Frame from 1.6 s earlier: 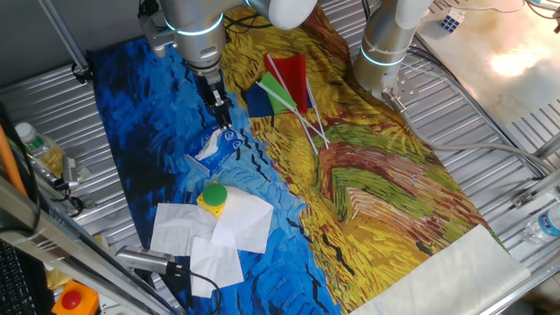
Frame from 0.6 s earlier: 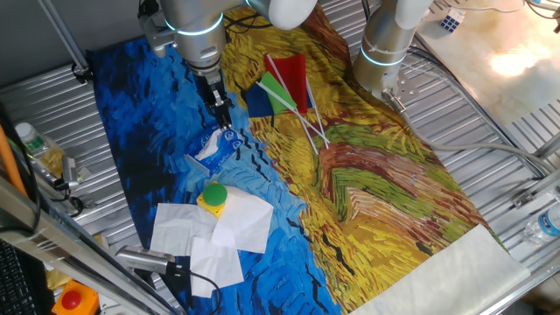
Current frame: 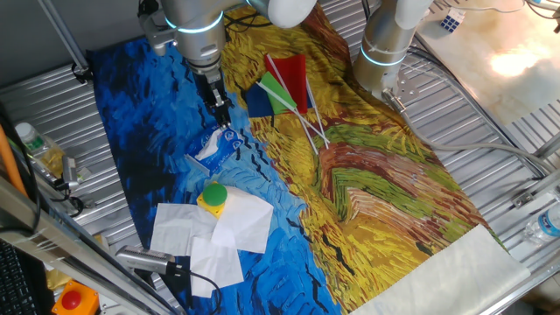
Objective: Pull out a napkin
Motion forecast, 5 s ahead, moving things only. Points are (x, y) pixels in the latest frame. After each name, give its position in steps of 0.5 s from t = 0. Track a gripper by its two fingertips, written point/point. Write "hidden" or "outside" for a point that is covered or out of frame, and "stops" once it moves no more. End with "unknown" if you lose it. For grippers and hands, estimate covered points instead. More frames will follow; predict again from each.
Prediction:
gripper: (223, 129)/(208, 104) (220, 125)/(212, 112) (216, 118)/(216, 118) (216, 118)/(216, 118) (216, 118)/(216, 118) (216, 117)/(215, 117) (218, 121)/(213, 113) stops

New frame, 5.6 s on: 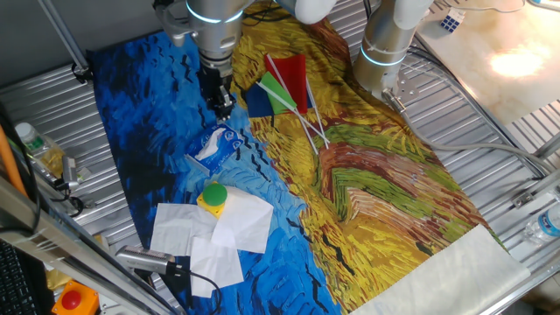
gripper: (219, 123)/(212, 112) (219, 123)/(211, 112) (219, 123)/(211, 113) (219, 123)/(211, 113) (219, 123)/(211, 113) (220, 126)/(212, 116) (222, 136)/(214, 126) (227, 146)/(220, 136) (228, 147)/(221, 137) stops

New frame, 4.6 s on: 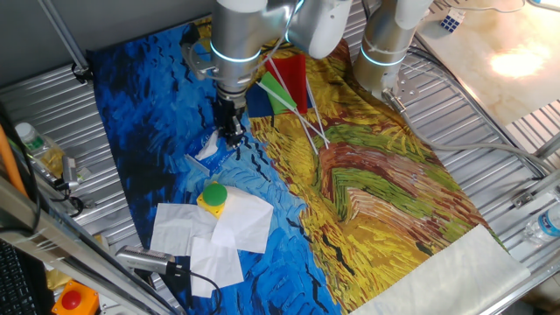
gripper: (229, 151)/(222, 141) (229, 150)/(223, 140) (228, 146)/(222, 136) (217, 146)/(211, 136) (218, 147)/(211, 137) (216, 146)/(212, 140) (215, 145)/(213, 142) (214, 143)/(214, 143) (211, 135)/(211, 135) (208, 134)/(208, 134) (205, 129)/(205, 129)

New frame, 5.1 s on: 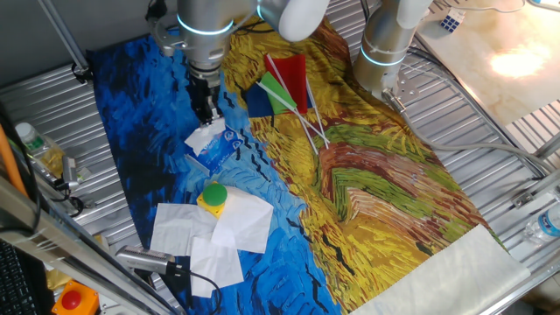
white paper napkin: (205, 136) (204, 136) (202, 133) (201, 130) (201, 129) (201, 127) (201, 125) (202, 129) (204, 135) (205, 142) (206, 145)
gripper: (204, 129)/(204, 129) (201, 128)/(201, 128) (197, 122)/(197, 122) (196, 118)/(196, 118) (196, 116)/(196, 116) (197, 111)/(197, 111) (198, 108)/(198, 108) (200, 118)/(200, 118) (203, 130)/(203, 130) stops

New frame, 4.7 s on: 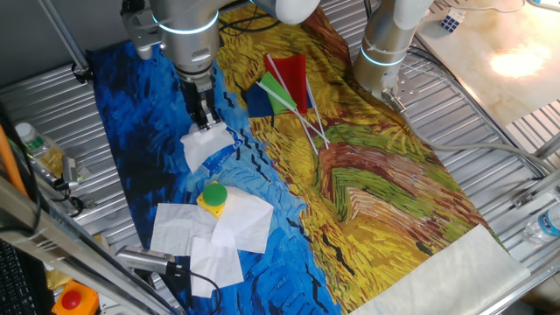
white paper napkin: (206, 144) (206, 145) (206, 145) (205, 145) (204, 144) (204, 144) (205, 144) (205, 144) (213, 150) (221, 158) (229, 166)
gripper: (203, 131)/(203, 131) (203, 131)/(203, 131) (203, 131)/(203, 131) (203, 130)/(203, 130) (203, 131)/(203, 131) (203, 131)/(203, 131) (204, 130)/(204, 130) (203, 130)/(203, 130) (216, 139)/(216, 139) (229, 153)/(229, 153) (228, 155)/(228, 155)

